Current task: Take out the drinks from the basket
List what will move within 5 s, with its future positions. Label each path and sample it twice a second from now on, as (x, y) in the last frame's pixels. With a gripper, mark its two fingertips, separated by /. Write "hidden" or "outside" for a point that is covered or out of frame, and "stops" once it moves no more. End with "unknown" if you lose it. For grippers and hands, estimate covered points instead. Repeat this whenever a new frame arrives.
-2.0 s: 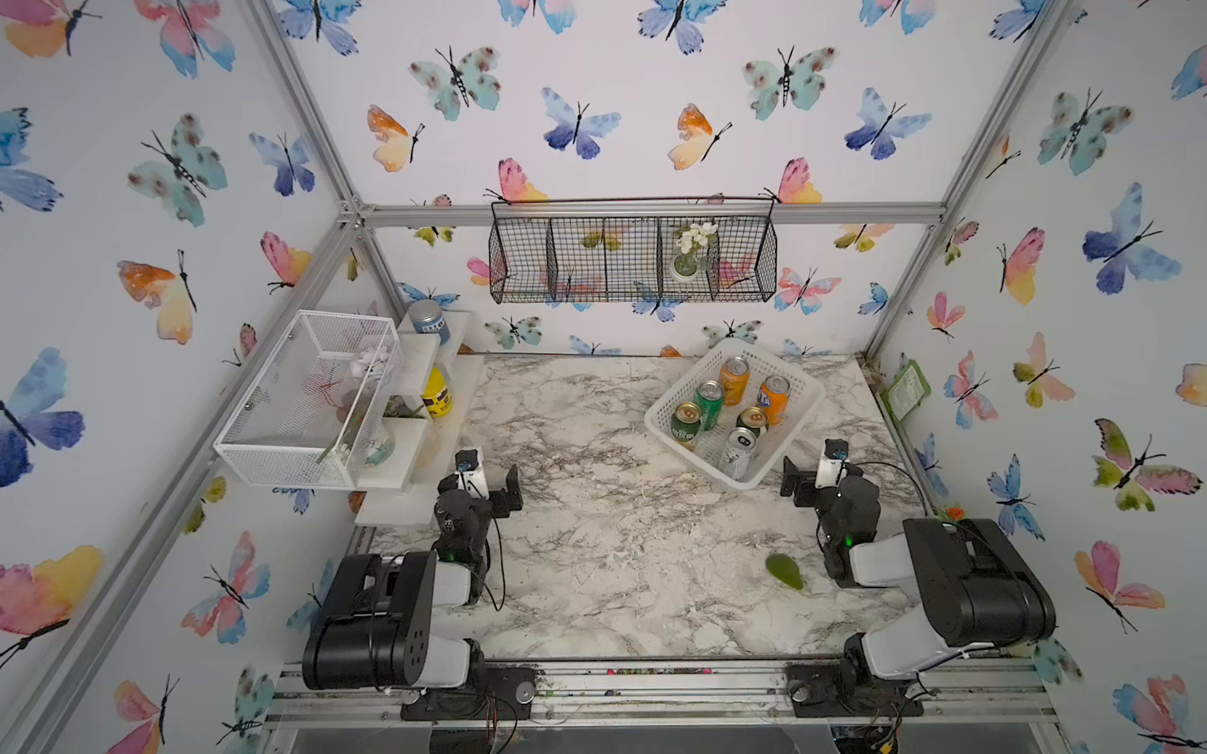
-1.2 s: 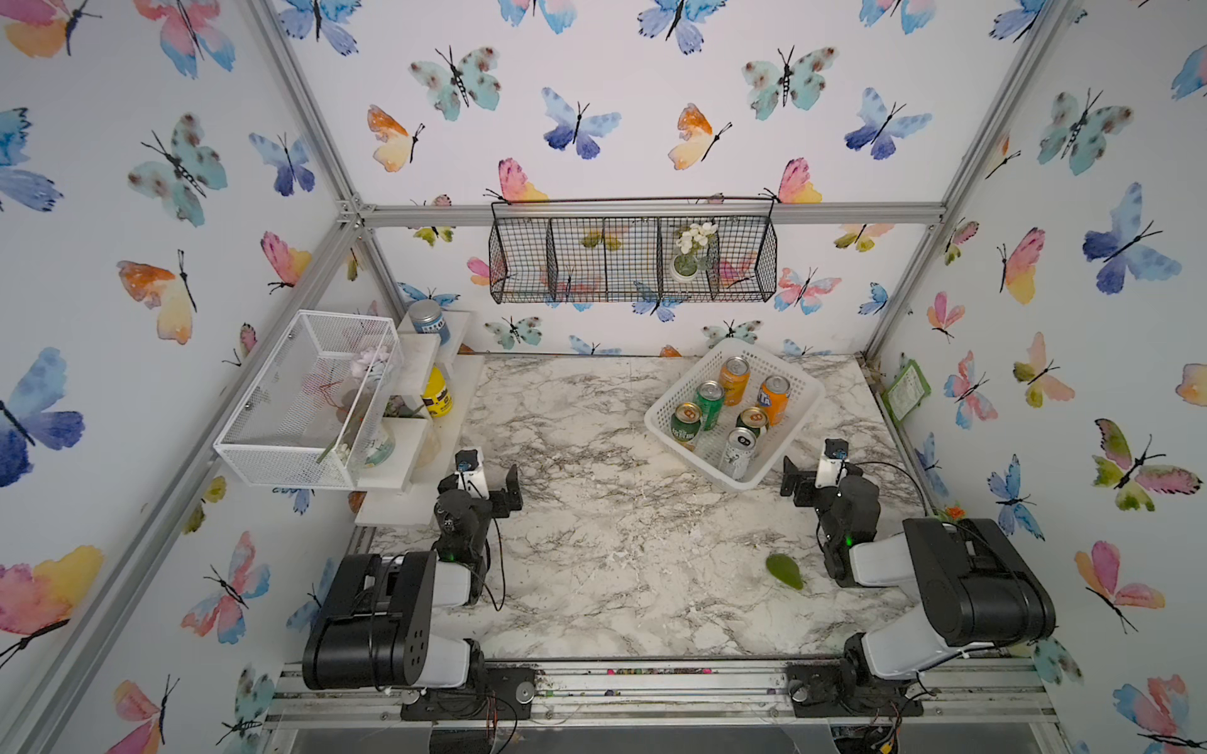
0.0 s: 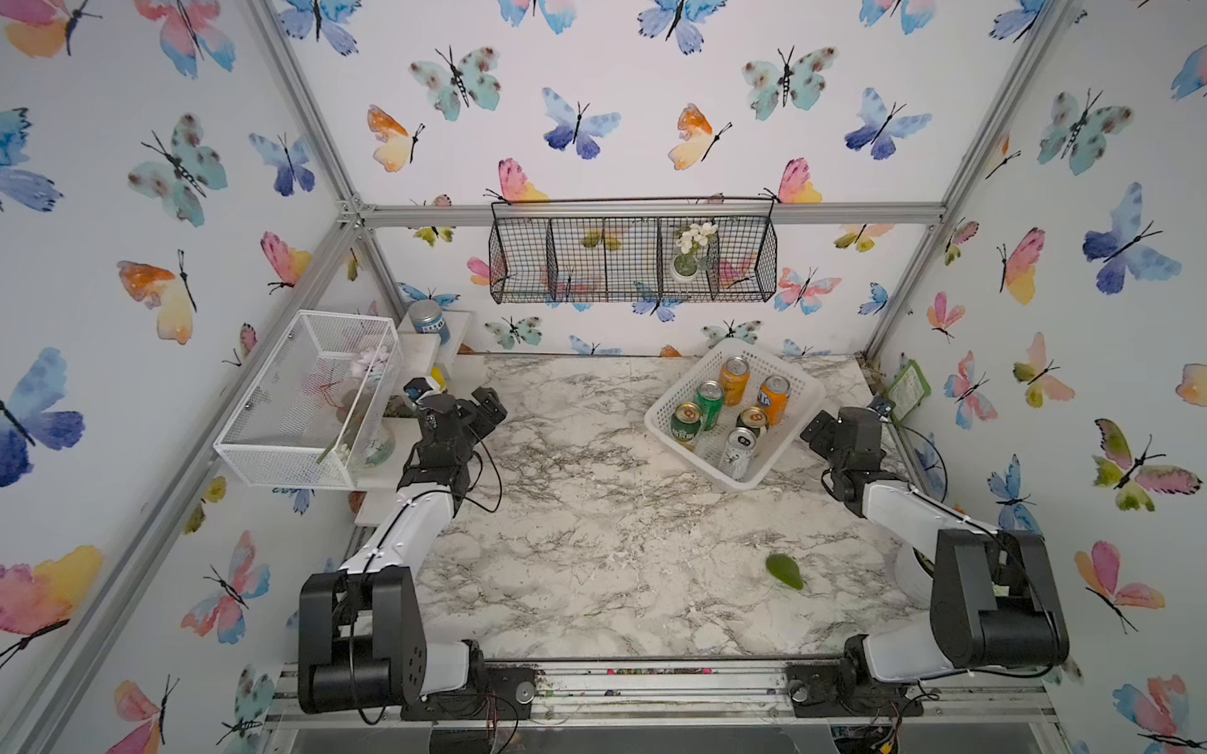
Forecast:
white plastic basket: (734, 415) (734, 415) (734, 415) (735, 415) (703, 428) (667, 448) (656, 464) stops
silver-white can: (737, 452) (737, 452) (738, 452) (739, 452) (722, 469) (702, 490) (695, 504) stops
dark green and gold can: (685, 424) (685, 424) (685, 424) (686, 424) (662, 451) (635, 486) (627, 508) stops
dark green and gold can: (749, 428) (749, 428) (750, 428) (751, 428) (723, 439) (691, 456) (679, 469) stops
bright green soda can: (707, 403) (707, 403) (708, 404) (709, 405) (675, 425) (637, 452) (623, 472) stops
orange soda can: (734, 379) (734, 379) (734, 380) (734, 381) (692, 393) (643, 413) (625, 430) stops
orange Fanta can with blue logo: (771, 400) (771, 400) (771, 400) (771, 400) (733, 405) (687, 415) (669, 426) stops
left gripper: (475, 390)/(492, 386) (500, 358)/(524, 358) (502, 360)/(529, 361) (505, 365)/(533, 367) (524, 376)/(553, 380) (539, 385)/(569, 391) (539, 387)/(569, 393) (541, 388)/(571, 395) (541, 385)/(573, 392) (548, 403)/(573, 397) (539, 410)/(559, 404)
right gripper: (818, 413)/(839, 424) (800, 400)/(817, 396) (786, 418)/(801, 410) (780, 428)/(790, 421) (753, 434)/(762, 424) (721, 441)/(729, 431) (704, 453)/(713, 441) (701, 464)/(710, 448) (709, 445)/(720, 426) (701, 443)/(722, 434) (683, 489)/(706, 476)

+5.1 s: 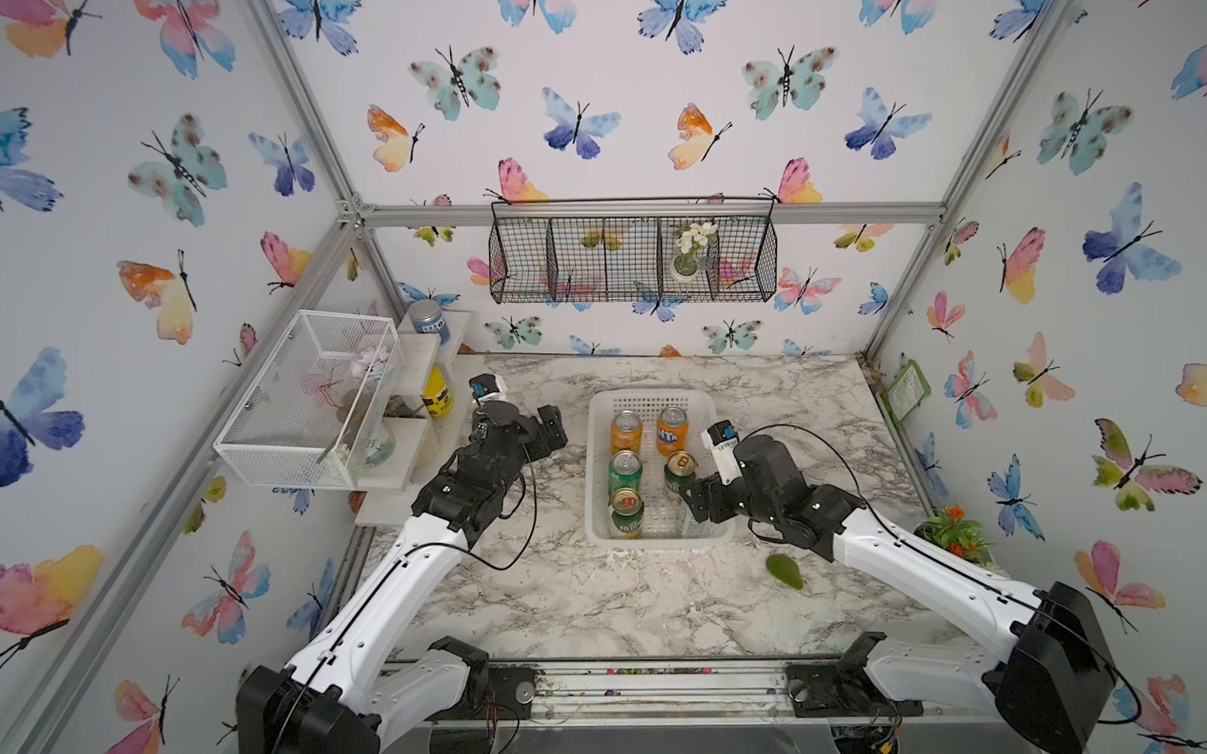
silver-white can: (696, 509) (696, 509) (695, 509) (691, 507) (687, 482) (707, 424) (751, 404) (733, 419) stops
left gripper: (537, 411)/(556, 405) (534, 409)/(555, 404) (534, 409)/(554, 403) (534, 409)/(554, 403) (534, 409)/(555, 404) (536, 411)/(556, 405) (536, 411)/(556, 405) (536, 411)/(556, 405) (537, 411)/(558, 405) (552, 415)/(572, 414) (591, 429)/(609, 439)
right gripper: (681, 496)/(703, 483) (677, 499)/(702, 486) (676, 505)/(702, 492) (679, 500)/(701, 489) (679, 468)/(701, 457) (698, 408)/(720, 397) (746, 390)/(761, 379) (727, 403)/(741, 390) (723, 397)/(739, 380) (726, 387)/(739, 369) (742, 399)/(757, 385)

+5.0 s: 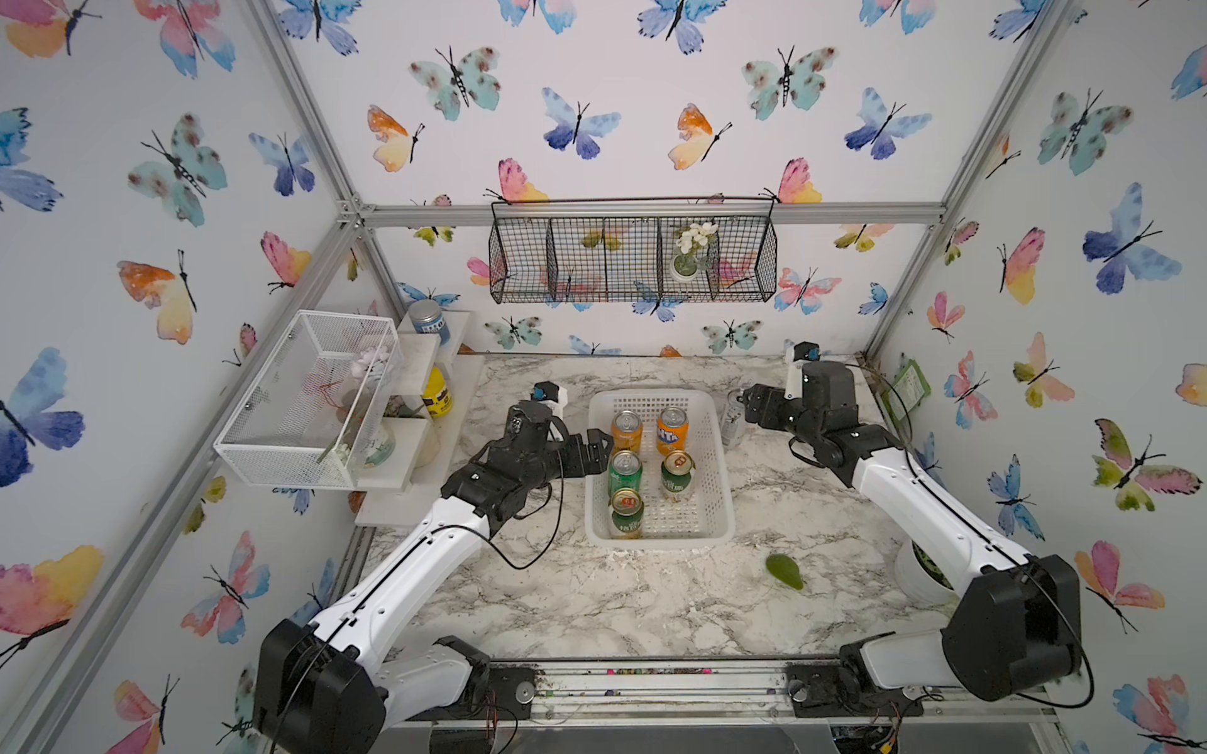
dark green and gold can: (628, 513) (628, 513) (628, 513) (628, 512) (628, 509) (583, 424) (560, 420) stops
left gripper: (594, 430)/(611, 441) (632, 481)/(644, 498) (633, 497)/(642, 519) (632, 498)/(637, 519) (634, 494)/(637, 515) (588, 407)/(598, 424) (556, 402)/(573, 411) (553, 400)/(574, 408) (554, 393)/(577, 403) (549, 382)/(573, 392) (545, 381)/(569, 391)
right gripper: (743, 400)/(758, 386) (743, 411)/(760, 400) (743, 411)/(760, 400) (743, 411)/(760, 400) (743, 411)/(760, 400) (743, 411)/(760, 400) (743, 411)/(760, 400) (743, 412)/(760, 400) (742, 414)/(759, 402) (741, 415)/(758, 404) (727, 423)/(744, 411)

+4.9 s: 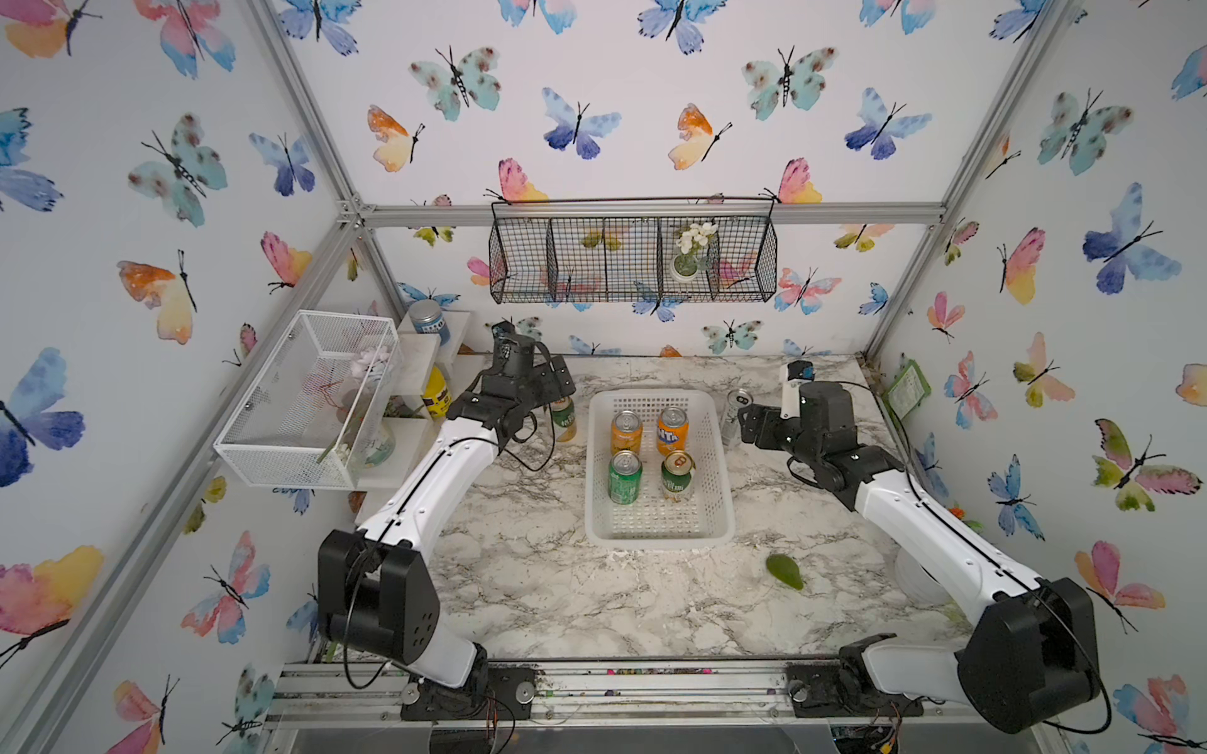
dark green and gold can: (677, 473) (677, 473) (677, 473) (677, 473) (677, 473) (677, 473) (680, 476) (680, 469) (685, 455) (708, 433) (758, 415)
left gripper: (545, 373)/(570, 383) (543, 406)/(565, 417) (540, 421)/(563, 426) stops
right gripper: (739, 417)/(756, 405) (685, 447)/(704, 433) (666, 466)/(688, 451) (660, 469)/(683, 454) (658, 473)/(683, 458) (660, 473)/(683, 460) (663, 474)/(685, 461) (664, 466)/(686, 453) (668, 452)/(691, 440) (691, 431)/(714, 421) (741, 411)/(764, 402)

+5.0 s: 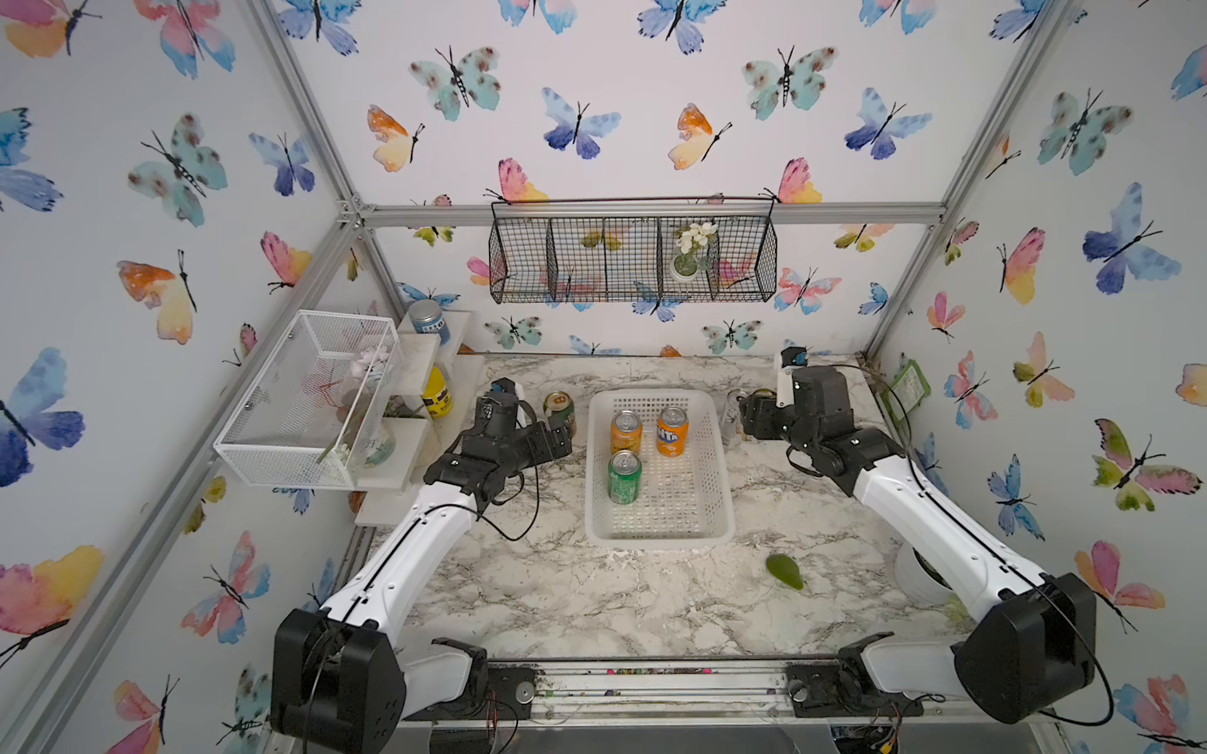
dark green and gold can: (758, 415) (751, 444) (743, 458) stops
left gripper: (543, 424)/(566, 428) (543, 424)/(566, 428) (543, 424)/(566, 428) (543, 424)/(566, 428) (543, 424)/(566, 428) (571, 421)/(592, 430) (618, 428)/(632, 447) (630, 452)/(647, 469) (624, 464)/(643, 477) (622, 459)/(637, 473) (621, 438)/(636, 451)
right gripper: (741, 411)/(764, 402) (738, 438)/(759, 427) (733, 450)/(752, 439) (730, 449)/(748, 435) (726, 449)/(745, 432) (734, 431)/(752, 416) stops

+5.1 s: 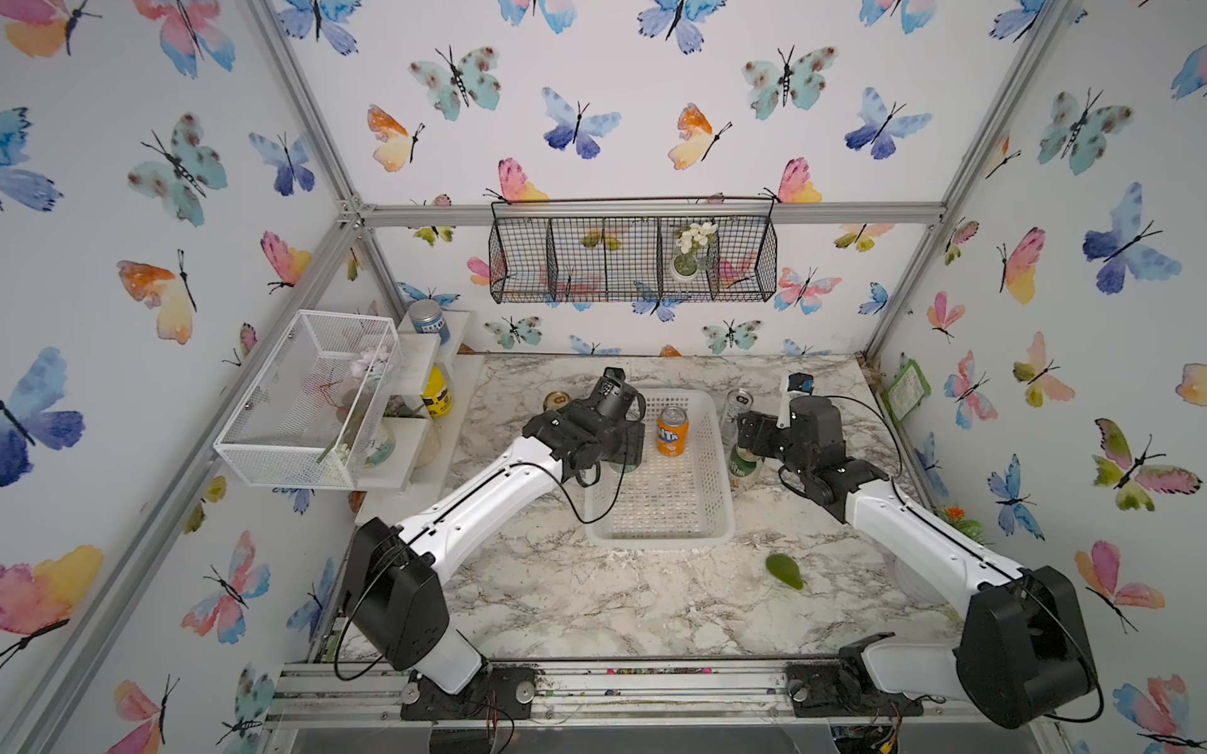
bright green soda can: (621, 451) (565, 429) (558, 445) (557, 455) stops
left gripper: (621, 434)/(636, 447) (565, 410)/(584, 422) (554, 426)/(573, 437) (551, 439)/(570, 448) (548, 439)/(572, 447) (547, 430)/(577, 438) (548, 407)/(575, 415) stops
right gripper: (739, 424)/(756, 411) (739, 424)/(756, 411) (739, 424)/(756, 411) (739, 424)/(756, 411) (739, 424)/(756, 411) (736, 425)/(753, 412) (707, 427)/(724, 415) (665, 420)/(682, 405) (659, 421)/(676, 405) (655, 425)/(672, 409) (656, 430)/(673, 415)

